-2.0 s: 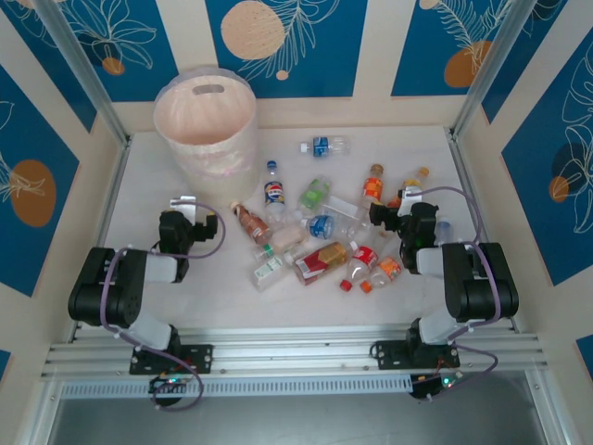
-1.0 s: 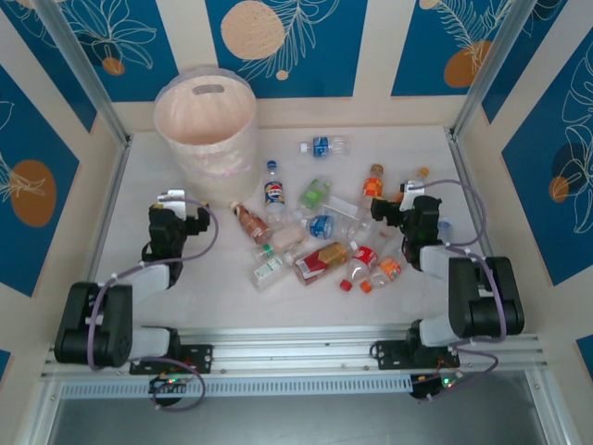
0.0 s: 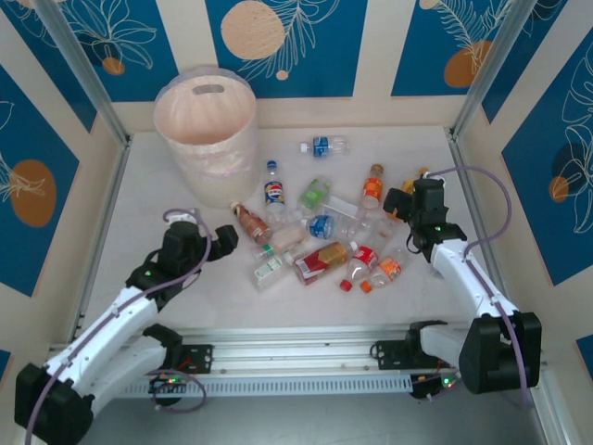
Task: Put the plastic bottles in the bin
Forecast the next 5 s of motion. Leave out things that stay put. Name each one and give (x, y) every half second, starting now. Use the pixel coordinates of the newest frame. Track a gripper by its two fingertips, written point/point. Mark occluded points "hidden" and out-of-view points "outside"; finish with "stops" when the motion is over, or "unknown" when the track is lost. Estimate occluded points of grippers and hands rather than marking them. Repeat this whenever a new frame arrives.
brown label bottle: (251, 223) (251, 223) (251, 223) (251, 223) (251, 223) (250, 215) (234, 179) (219, 142) (203, 106) (206, 112) (210, 124)
robot's left gripper: (201, 242)/(230, 232) (225, 231)/(255, 219) (238, 233)/(267, 221) (242, 236)/(263, 227) (243, 237)/(259, 231) (253, 227)/(270, 224) (273, 182)/(290, 181) (224, 117)/(242, 114) (196, 119)/(213, 117) (194, 120)/(211, 123) (198, 133)/(215, 137)

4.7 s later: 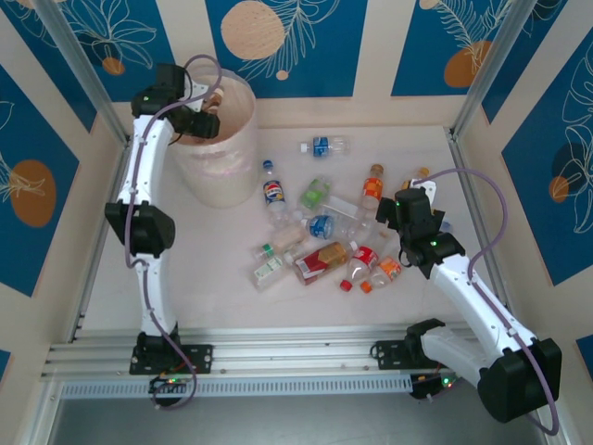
brown label bottle: (208, 115) (211, 130) hidden hidden hidden hidden hidden hidden hidden hidden hidden
robot's left gripper: (197, 126)/(213, 129) (198, 138)/(216, 142) (195, 145)/(218, 151) (190, 139)/(218, 144) (168, 102)/(203, 103) (192, 125)/(225, 124) (251, 193)/(280, 192) (264, 213)/(291, 212) (264, 207)/(289, 205) (261, 209)/(284, 207) (266, 207)/(283, 206)

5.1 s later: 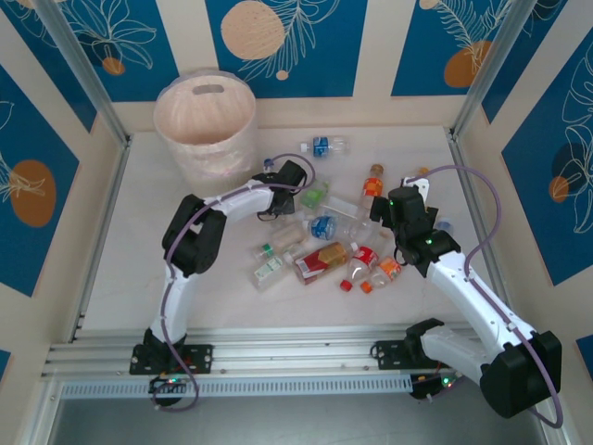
blue-capped Pepsi bottle: (274, 194) (279, 182) (290, 168) (297, 127) (264, 108) (223, 95) (199, 91) (202, 99) (204, 106) (214, 129) (219, 145)
robot's left gripper: (266, 207)/(283, 206) (269, 199)/(285, 200) (283, 185)/(299, 187) (292, 148)/(310, 152) (246, 111)/(267, 116) (194, 99)/(215, 102) (191, 117)/(210, 119) (192, 129)/(211, 131) (197, 128)/(216, 130) (194, 132)/(220, 136) (195, 131)/(219, 135)

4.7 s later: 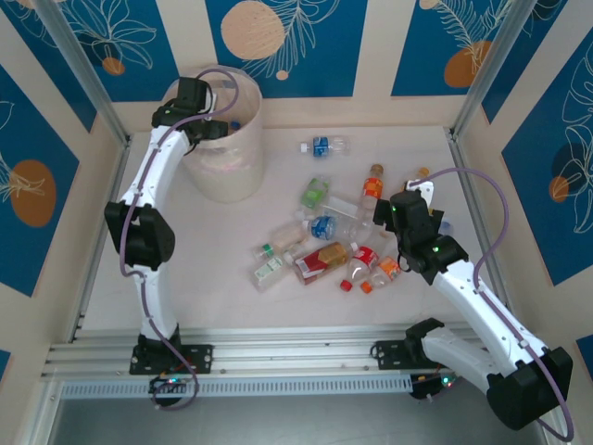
clear bottle with white and green label: (271, 270) (271, 270) (271, 270) (271, 270) (271, 270) (271, 270) (271, 270) (271, 270) (271, 269) (271, 266) (262, 237)
robot's left gripper: (195, 132)/(219, 135) (192, 130)/(219, 133) (175, 105)/(208, 105) (206, 151)/(233, 153) (244, 234)/(266, 244) (265, 259)/(283, 273) (263, 262)/(280, 277) (263, 264)/(280, 279) (264, 263)/(281, 279) (265, 264)/(278, 276) (270, 246)/(283, 258)

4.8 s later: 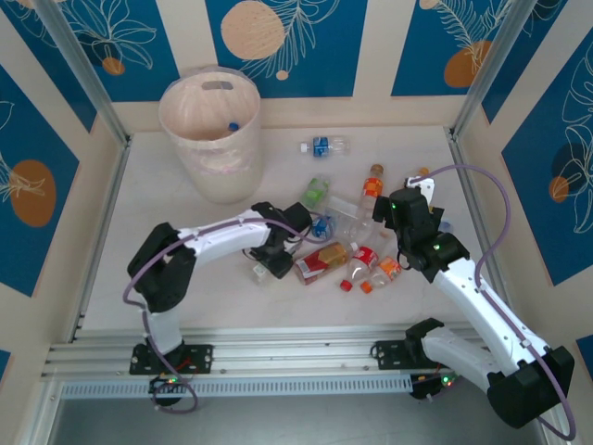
clear bottle with white and green label: (271, 264) (249, 195) (228, 127) (212, 85) (208, 89) (212, 99) (217, 109) (219, 119) stops
robot's left gripper: (265, 260)/(278, 272) (276, 204)/(291, 216) (234, 114)/(254, 120) (198, 91)/(218, 91) (201, 101)/(218, 100) (207, 110)/(223, 110) (212, 119)/(228, 119) (217, 133)/(232, 133) stops

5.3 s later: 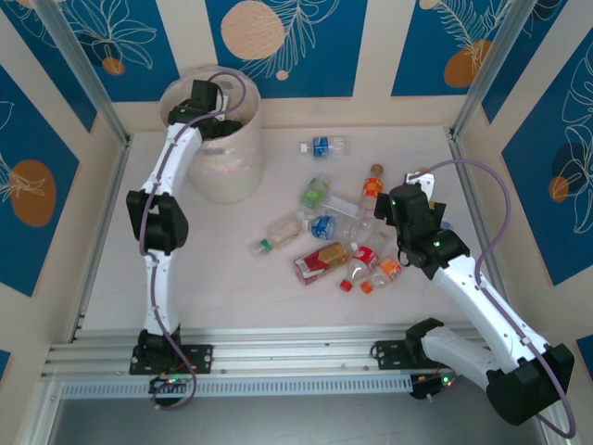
robot's left gripper: (215, 136)/(236, 137) (213, 130)/(238, 131) (205, 113)/(231, 114) (185, 84)/(216, 84) (186, 77)/(216, 77) (213, 107)/(248, 113) (247, 158)/(279, 174) (254, 206)/(281, 222) (269, 224)/(292, 240) (276, 217)/(298, 233) (276, 224)/(294, 238)

